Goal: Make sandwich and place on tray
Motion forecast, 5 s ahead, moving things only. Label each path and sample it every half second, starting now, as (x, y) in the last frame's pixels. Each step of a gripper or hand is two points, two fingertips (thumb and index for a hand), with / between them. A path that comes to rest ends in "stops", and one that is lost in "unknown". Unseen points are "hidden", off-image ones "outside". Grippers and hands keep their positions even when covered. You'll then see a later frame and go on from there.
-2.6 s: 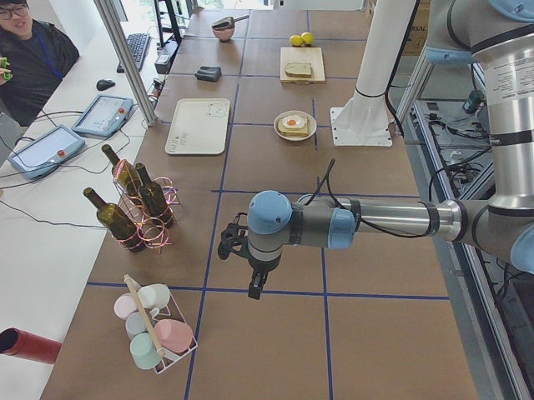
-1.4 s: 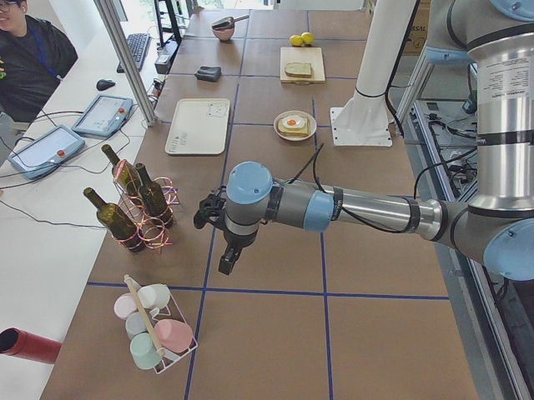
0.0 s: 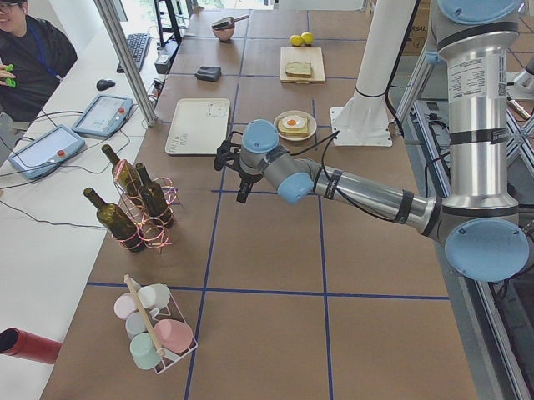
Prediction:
hand on the left: (10, 66)/(16, 77) outside outside outside outside outside outside (18, 68)/(23, 77) stops
robot's left gripper: (242, 198)/(252, 175) (248, 202)/(258, 180) (244, 228)/(258, 206) (241, 252)/(254, 227) (252, 264)/(262, 236) (259, 269)/(266, 240) stops
robot's right gripper: (279, 4)/outside (279, 4)/outside (277, 6)/(275, 1) (274, 13)/(273, 8) (276, 30)/(275, 26) (288, 52)/(287, 47) (299, 64)/(298, 60) (301, 64)/(300, 60) (302, 65)/(301, 62) stops

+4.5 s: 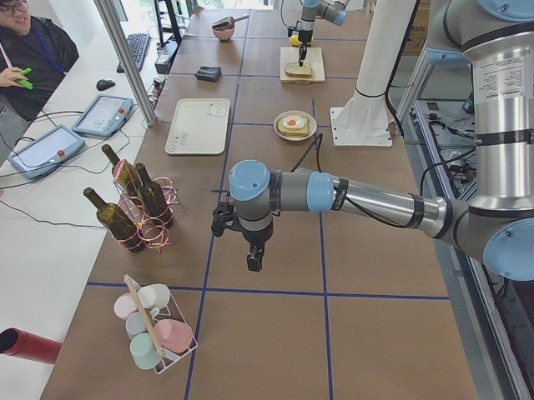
plain bread slice: (298, 70) (298, 70) (299, 70) (296, 74) (294, 78) (293, 89) (294, 104) (295, 117) stops
hand on the right: outside outside outside outside (61, 77)/(63, 79) (56, 80)/(59, 83) (48, 85)/(52, 89) (42, 90)/(46, 95) (46, 88)/(49, 93) (50, 87)/(52, 92) (54, 84)/(55, 90)
robot's left gripper: (258, 267)/(265, 239) (258, 267)/(265, 239) (256, 266)/(264, 238) (256, 266)/(263, 238) (254, 265)/(261, 237) (252, 264)/(260, 236) (251, 262)/(259, 234) (250, 262)/(258, 234) (251, 263)/(258, 235) (251, 263)/(258, 235) (246, 260)/(255, 232)
robot's right gripper: (302, 67)/(302, 65) (302, 67)/(302, 66) (302, 66)/(302, 66) (303, 66)/(303, 65) (299, 73)/(299, 73) (294, 88)/(294, 87) (299, 106)/(299, 106) (299, 113)/(298, 113) (297, 114)/(297, 113) (296, 113)/(296, 108) (280, 98)/(279, 90)

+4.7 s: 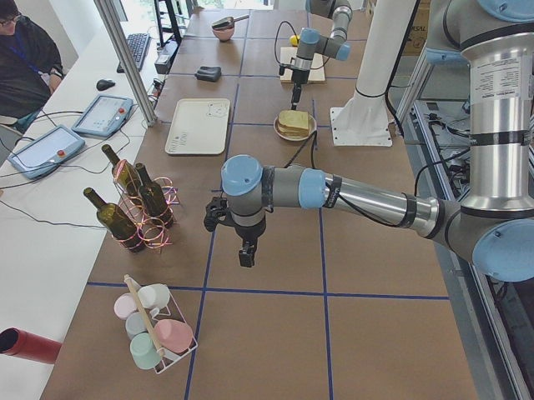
hand on the right: (51, 87)/(53, 92) (56, 83)/(55, 89) (60, 80)/(57, 87) outside outside outside outside outside (62, 72)/(64, 77) outside outside
robot's left gripper: (250, 263)/(258, 235) (243, 258)/(253, 231) (229, 245)/(244, 220) (226, 225)/(243, 203) (239, 186)/(249, 165) (267, 144)/(269, 124) (288, 139)/(286, 121) (294, 144)/(293, 134) (297, 144)/(296, 137) (297, 144)/(296, 138) (297, 139)/(297, 138)
robot's right gripper: (293, 110)/(293, 104) (272, 89)/(270, 80) (259, 50)/(254, 42) (274, 11)/(268, 4) (286, 2)/outside stops

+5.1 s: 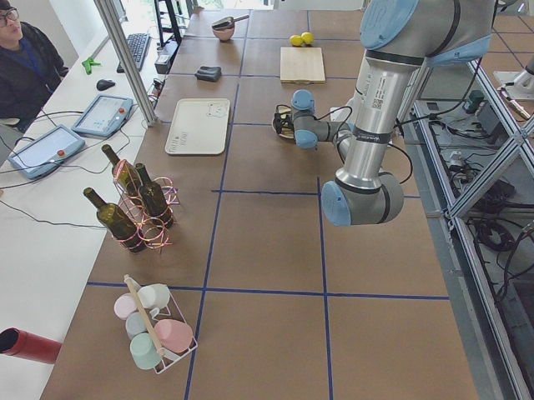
plain bread slice: (294, 120) (284, 112) (267, 104) (241, 101) (220, 106) (200, 112) (196, 114) stops
round white plate: (294, 125) (284, 117) (268, 110) (242, 107) (221, 113) (200, 119) (196, 121) stops
bread slice with fried egg: (294, 125) (284, 117) (267, 110) (241, 107) (220, 113) (200, 119) (196, 121) stops
robot's left gripper: (297, 139)/(297, 138) (293, 132)/(293, 131) (269, 122)/(269, 121) (242, 121)/(242, 120) (214, 122)/(214, 121) (203, 129)/(202, 128) (200, 134)/(200, 134) (199, 137)/(199, 130) (199, 129)/(199, 112) (207, 126)/(210, 108) (214, 137)/(221, 119)

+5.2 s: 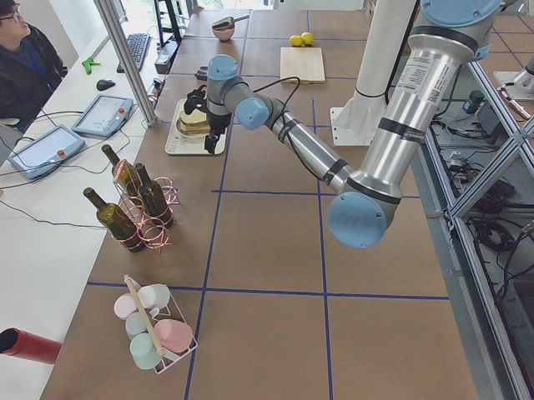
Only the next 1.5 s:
robot's left gripper: (212, 152)/(223, 135) (215, 219)/(230, 199) (242, 278)/(252, 251) (261, 299)/(266, 269)

